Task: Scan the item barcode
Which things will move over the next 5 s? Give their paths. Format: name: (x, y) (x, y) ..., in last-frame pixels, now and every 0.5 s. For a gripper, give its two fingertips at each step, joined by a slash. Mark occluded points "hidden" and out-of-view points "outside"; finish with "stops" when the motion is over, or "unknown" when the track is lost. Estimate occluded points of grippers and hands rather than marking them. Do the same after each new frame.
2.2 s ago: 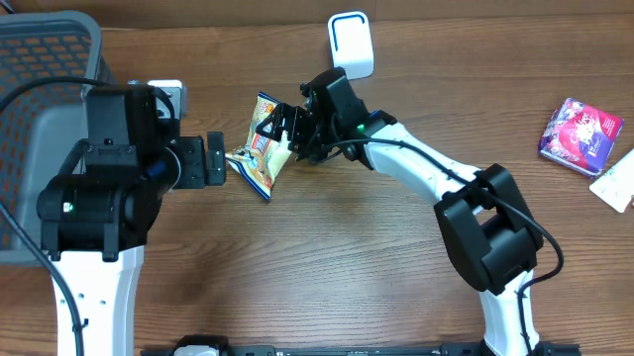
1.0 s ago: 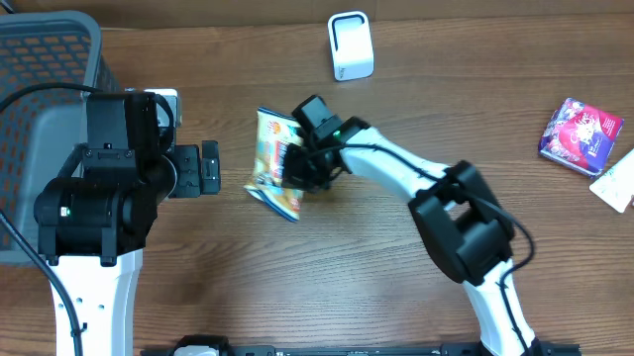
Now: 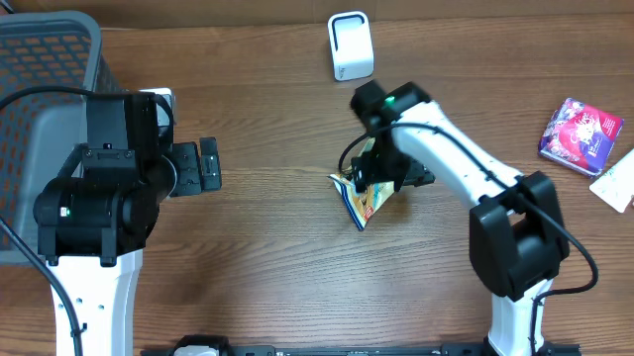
cream snack bag with blue edges: (378, 175) (382, 171) (382, 169) (382, 168) (384, 168) (379, 175) (372, 183) (344, 163) (325, 159) (311, 185) (343, 186)
robot's left gripper: (145, 161)/(210, 155) (133, 155)/(199, 147) (130, 148)/(197, 140) (131, 151)/(197, 143) (131, 151)/(197, 143) (130, 151)/(197, 143) (123, 152)/(190, 143) (122, 152)/(189, 143) (122, 152)/(189, 143) (121, 156)/(188, 148) (120, 158)/(187, 149)
robot's right gripper: (366, 194)/(412, 185) (348, 199)/(389, 178) (347, 226)/(384, 202) (352, 215)/(389, 194) (362, 208)/(384, 194) (385, 212)/(385, 212) (347, 216)/(347, 216) (337, 171)/(337, 171) (331, 168)/(331, 168) (302, 193)/(302, 193) (360, 185)/(360, 185)

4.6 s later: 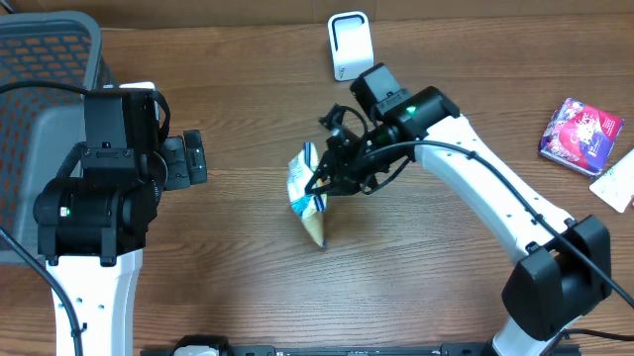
cream snack bag with blue edges: (308, 192) (352, 184) (263, 190) (335, 208) (277, 199) (241, 183) (242, 187) (237, 188) (251, 188) (286, 175) (322, 161)
robot's left gripper: (120, 157)/(188, 148) (120, 158)/(187, 149) (120, 160)/(187, 151) (120, 162)/(187, 153) (120, 164)/(188, 156) (120, 165)/(188, 156) (121, 169)/(188, 158) (131, 181)/(194, 168) (131, 179)/(193, 162) stops
robot's right gripper: (309, 193)/(309, 193) (354, 182)/(354, 182) (275, 194)/(275, 194) (320, 211)/(320, 211) (268, 199)/(268, 199) (252, 181)/(252, 181) (230, 190)/(230, 190) (243, 187)/(243, 187) (259, 179)/(259, 179) (325, 178)/(325, 178) (353, 155)/(384, 173)

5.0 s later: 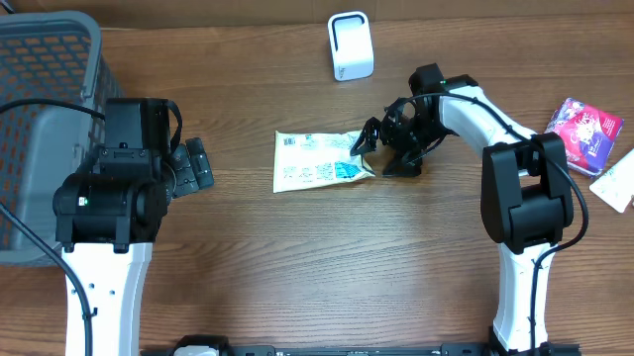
cream snack bag with blue edges: (322, 161) (315, 164) (307, 168) (301, 170) (301, 170) (301, 170) (303, 170) (303, 169) (327, 153) (342, 139) (357, 142)
robot's right gripper: (353, 155)/(384, 173) (356, 134)/(389, 139) (334, 146)/(361, 134) (332, 173)/(350, 166) (339, 138)/(364, 116) (302, 166)/(319, 140) (311, 169)/(327, 146) (318, 168)/(320, 165) (341, 149)/(341, 149) (360, 136)/(360, 136) (387, 145)/(388, 145)

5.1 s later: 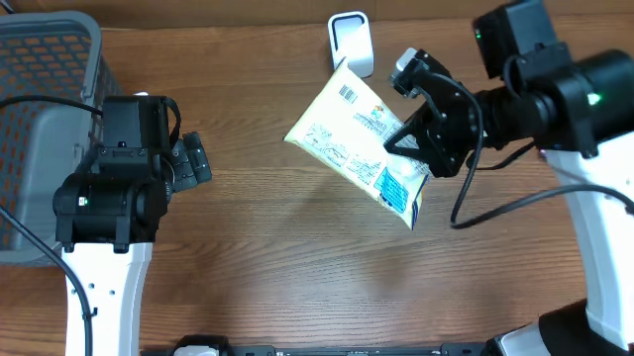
cream snack bag with blue edges: (360, 142) (357, 142) (404, 59) hidden hidden (428, 38) (396, 45) (394, 50) (391, 54) (388, 57) (381, 61)
robot's right gripper: (388, 148)/(389, 147) (387, 143)/(387, 143) (423, 42)/(423, 42) (425, 9)/(425, 8) (437, 17)/(437, 16) (431, 40)/(431, 40) (399, 53)/(399, 53) (394, 69)/(394, 69) (391, 66)/(391, 66) (388, 67)/(388, 66) (379, 71)/(379, 71)

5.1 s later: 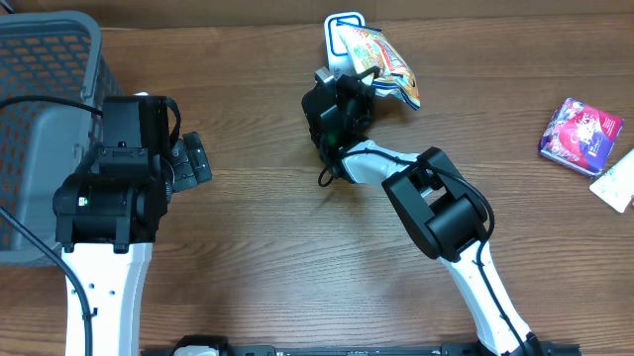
cream snack bag with blue edges: (379, 62) (379, 62) (377, 62) (396, 51) (520, 16) (610, 96) (601, 166) (597, 188) stops
robot's left gripper: (126, 172)/(189, 153) (126, 172)/(189, 153) (126, 172)/(189, 153) (126, 172)/(189, 153) (126, 172)/(189, 153) (127, 172)/(189, 154) (127, 172)/(189, 154) (127, 172)/(189, 154) (109, 129)/(174, 110) (27, 3)/outside (1, 35)/(103, 25)
robot's right gripper: (377, 72)/(377, 72) (377, 72)/(377, 72) (370, 75)/(370, 75) (370, 63)/(370, 63) outside (623, 100)/(623, 100) (611, 179)/(625, 195) outside outside outside outside

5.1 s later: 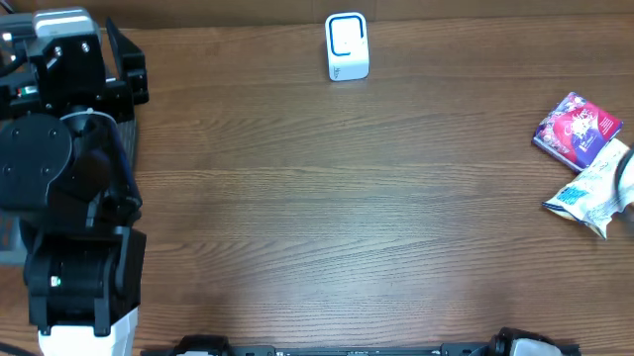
robot's left gripper: outside/(102, 28) outside/(109, 104) outside/(95, 243) (38, 284)/(164, 274) (88, 299)/(203, 307) (101, 294)/(212, 308) (126, 266)/(220, 284) (210, 327)/(264, 329) (195, 341)/(250, 335) stops
robot's right gripper: outside (626, 130)/outside (579, 182)/outside (585, 309)/outside (575, 354)/outside outside outside (508, 239)/(582, 205) (484, 198)/(533, 181) (477, 198)/(519, 192) (473, 201)/(514, 199)

